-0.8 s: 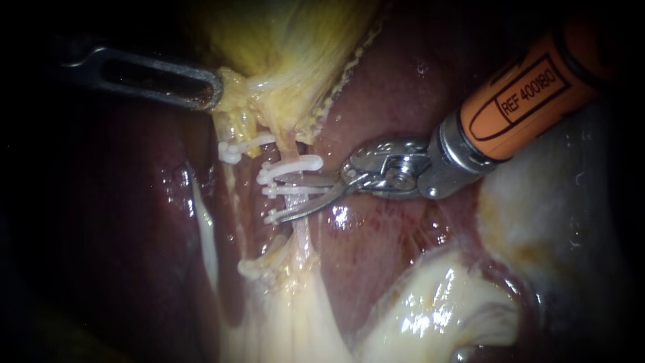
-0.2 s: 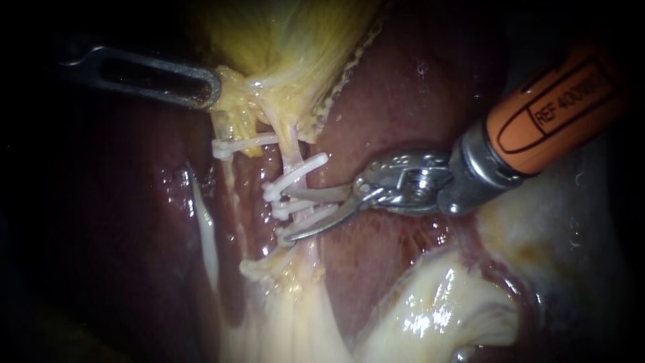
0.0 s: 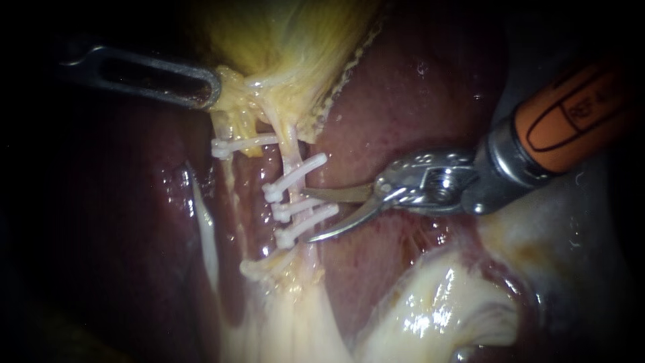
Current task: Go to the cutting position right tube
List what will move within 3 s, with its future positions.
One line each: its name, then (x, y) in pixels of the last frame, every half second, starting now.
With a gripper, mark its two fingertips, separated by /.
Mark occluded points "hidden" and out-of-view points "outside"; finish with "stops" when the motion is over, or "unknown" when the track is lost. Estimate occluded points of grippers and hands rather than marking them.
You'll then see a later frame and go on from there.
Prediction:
pale tube with three white clips: (298, 202) (298, 202) (298, 202) (292, 200) (287, 201) (284, 205) (282, 207)
right gripper: (300, 192)/(306, 241) (321, 182)/(329, 227) (297, 174)/(293, 212) (258, 180)/(260, 213) (229, 186)/(239, 218) (215, 192)/(236, 227) (208, 196)/(235, 233)

